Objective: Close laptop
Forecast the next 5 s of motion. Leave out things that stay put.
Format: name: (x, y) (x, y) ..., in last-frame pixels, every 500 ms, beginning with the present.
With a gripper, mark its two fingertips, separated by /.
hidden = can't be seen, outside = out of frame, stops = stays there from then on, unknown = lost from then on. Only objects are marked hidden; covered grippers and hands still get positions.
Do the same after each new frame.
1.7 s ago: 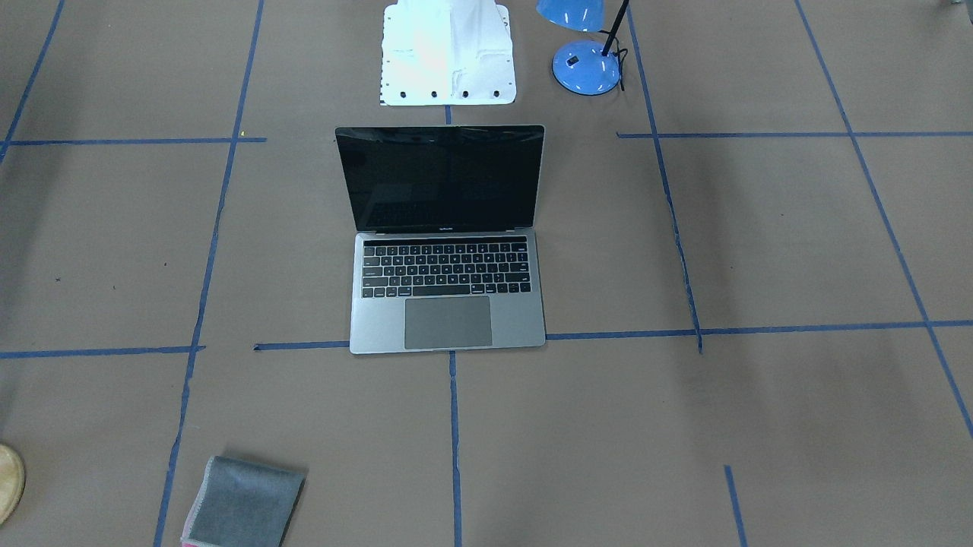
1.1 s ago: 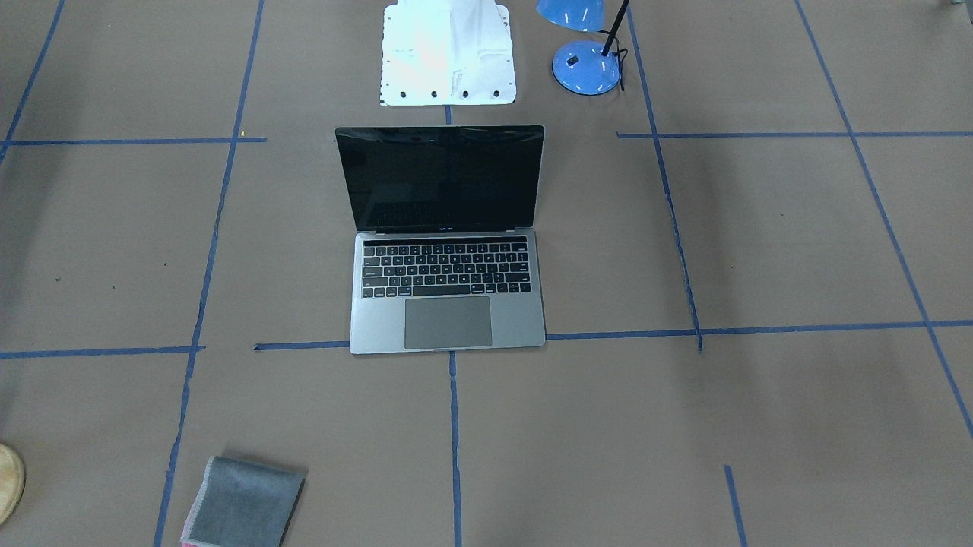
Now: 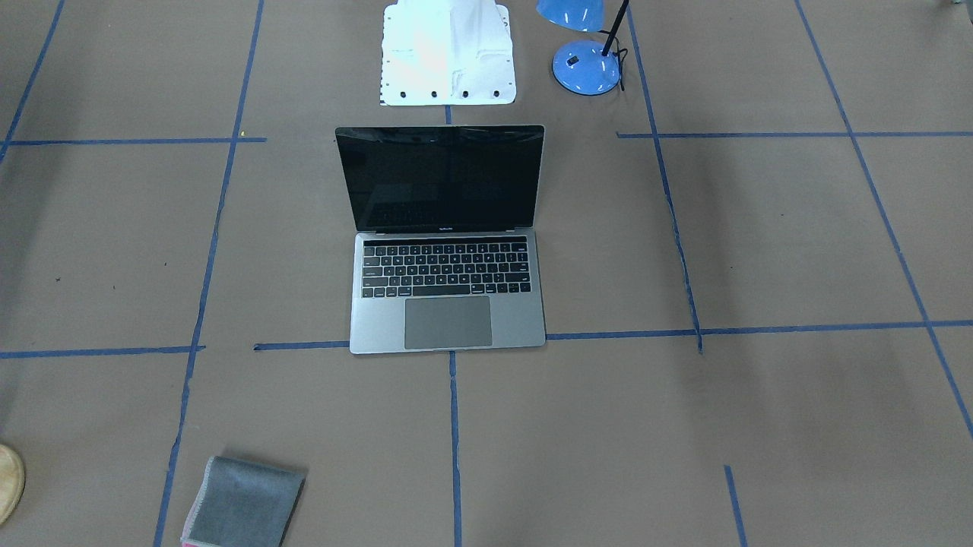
robot's left gripper: outside outside outside (877, 182)/(815, 174) (705, 138)/(648, 129) (598, 103)/(563, 97) (514, 80)/(514, 80) (494, 79)/(494, 78) (489, 89)/(489, 89) (490, 103)/(490, 103) (490, 121)/(490, 121)
robot's right gripper: outside outside outside outside (12, 183)/outside (151, 156)/(113, 168) (219, 115)/(217, 116) (300, 82)/(300, 82) (370, 90)/(370, 90) (401, 98)/(401, 98) (401, 131)/(401, 131)

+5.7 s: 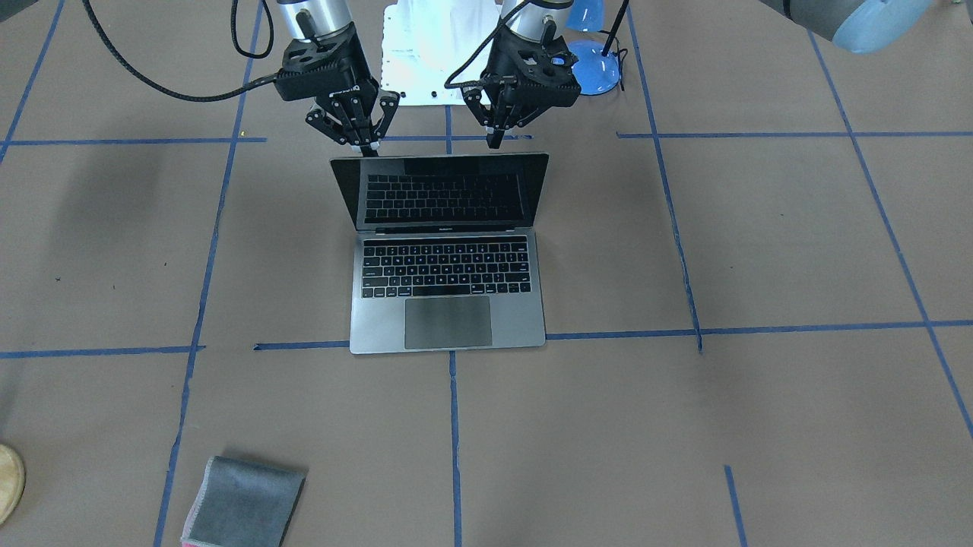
silver laptop: (444, 252) (447, 280) (447, 285) stops
robot's left gripper: (492, 155)/(491, 155) (491, 198)/(491, 198) (501, 250)/(501, 250) (504, 267)/(504, 267) (505, 299)/(505, 299) (502, 321)/(502, 321) (508, 328)/(508, 328) (509, 327)/(509, 327) (512, 318)/(501, 319) (617, 292)/(566, 298) (798, 264)/(735, 263)
robot's right gripper: (374, 180)/(374, 180) (362, 217)/(362, 217) (362, 245)/(362, 245) (378, 282)/(378, 282) (384, 307)/(384, 307) (389, 322)/(389, 322) (360, 321)/(343, 322) (324, 314)/(271, 316) (286, 315)/(230, 317) (182, 295)/(124, 303) (36, 264)/outside

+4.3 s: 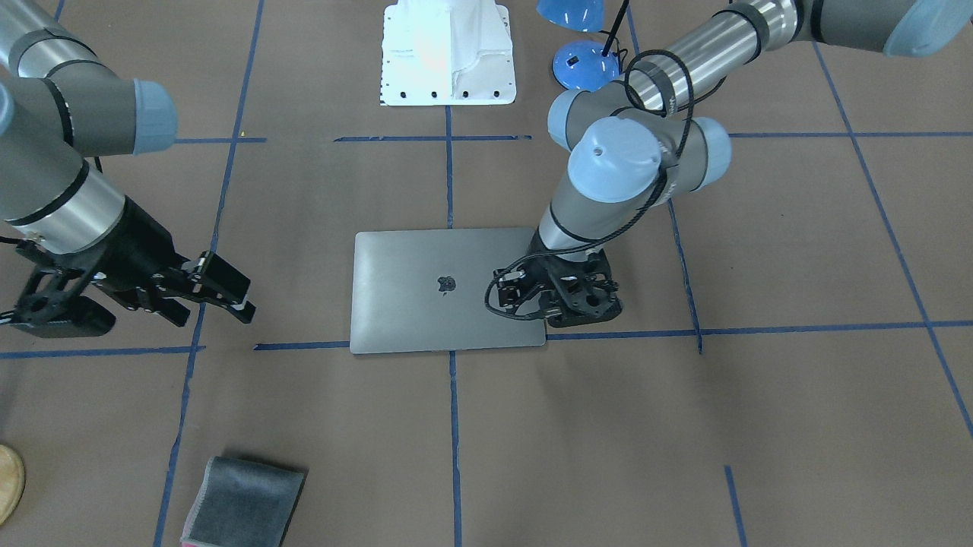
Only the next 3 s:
robot's left gripper: (557, 305)/(520, 309) (726, 275)/(665, 277) (919, 245)/(852, 242) outside outside stops
robot's right gripper: (232, 309)/(177, 313) (96, 276)/(33, 288) outside outside outside outside outside

